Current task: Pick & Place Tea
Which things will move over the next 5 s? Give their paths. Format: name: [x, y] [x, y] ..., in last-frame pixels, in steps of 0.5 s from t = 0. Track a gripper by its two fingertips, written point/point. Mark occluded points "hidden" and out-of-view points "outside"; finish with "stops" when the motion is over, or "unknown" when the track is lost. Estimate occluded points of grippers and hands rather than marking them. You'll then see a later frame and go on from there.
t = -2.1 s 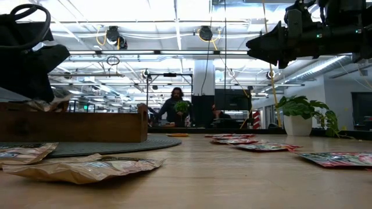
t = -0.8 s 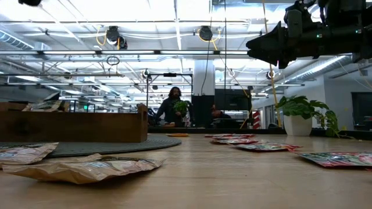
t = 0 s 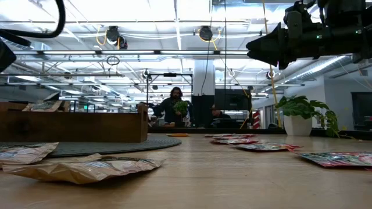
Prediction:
tan tea packet: hidden hidden hidden hidden hidden hidden hidden hidden [15, 74] [34, 105] [42, 114]
robot's left gripper: outside outside outside outside outside outside outside outside [25, 85]/[25, 86] [39, 108]/[40, 109] [31, 111]/[43, 113]

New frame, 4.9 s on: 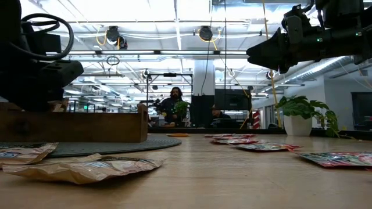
tan tea packet: [42, 115] [42, 108] [40, 106] [39, 107] [39, 109] stops
robot's left gripper: [33, 112]/[41, 113] [22, 97]/[47, 103] [31, 92]/[51, 98] [27, 94]/[27, 94] [26, 109]/[26, 109] [26, 111]/[26, 111] [33, 102]/[35, 103] [35, 84]/[37, 85] [73, 57]/[94, 26] [61, 84]/[113, 52] outside

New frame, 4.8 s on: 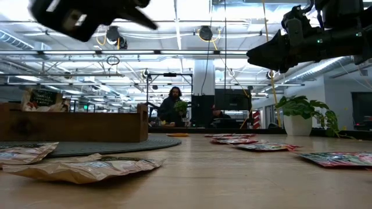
robot's left gripper: [163, 27]/outside outside [166, 21]/outside outside/[29, 164] outside outside outside outside outside outside outside

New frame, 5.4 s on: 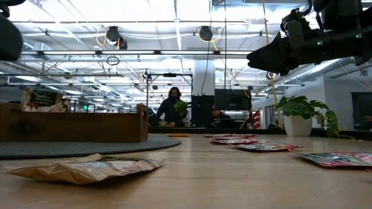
tan tea packet: [84, 169] [84, 169] [84, 169] [84, 169] [84, 169] [84, 169] [84, 169] [84, 169] [84, 169] [84, 169] [66, 170]
tan tea packet: hidden hidden hidden hidden [44, 115] [41, 115] [37, 116] [34, 116] [34, 116] [34, 116] hidden
tan tea packet: [42, 109] [42, 109] [43, 110] [44, 111] [45, 111] [41, 111] [38, 111] [34, 110] [34, 110] [34, 110] hidden
robot's left gripper: outside outside [44, 72]/[45, 72] [52, 99]/[52, 99] [53, 109]/[55, 110] [31, 109]/[42, 113] [16, 107]/[35, 116] [42, 85]/[57, 93] [132, 67]/[135, 47] [65, 133]/[104, 93] [139, 125]/[181, 84]

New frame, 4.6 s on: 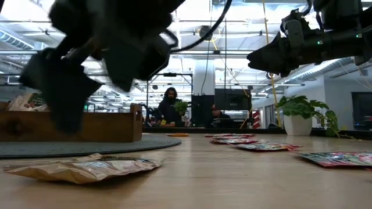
tan tea packet: [84, 169] [62, 170] [39, 171] hidden hidden hidden hidden hidden hidden hidden [14, 69]
robot's left gripper: [75, 131]/[121, 86] [142, 131]/[182, 94] [98, 170]/[139, 139] outside [47, 71]/[74, 50] outside outside outside outside outside [7, 49]/[12, 49]

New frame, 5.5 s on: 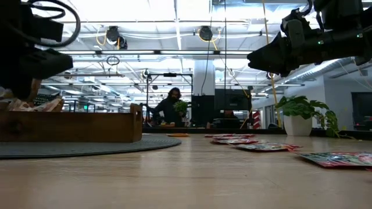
tan tea packet: [17, 86] [34, 103] [26, 111] [22, 112] [23, 110] [24, 107] [24, 107] [28, 107] [28, 108] [31, 108] [27, 107]
robot's left gripper: [16, 94]/[20, 96] [37, 101]/[40, 102] [21, 101]/[32, 108] [5, 96]/[26, 110] [10, 94]/[32, 107] [19, 88]/[39, 99] [4, 86]/[9, 88] [13, 109]/[13, 109] [16, 108]/[17, 108] [23, 110]/[25, 111] [45, 56]/[47, 56]

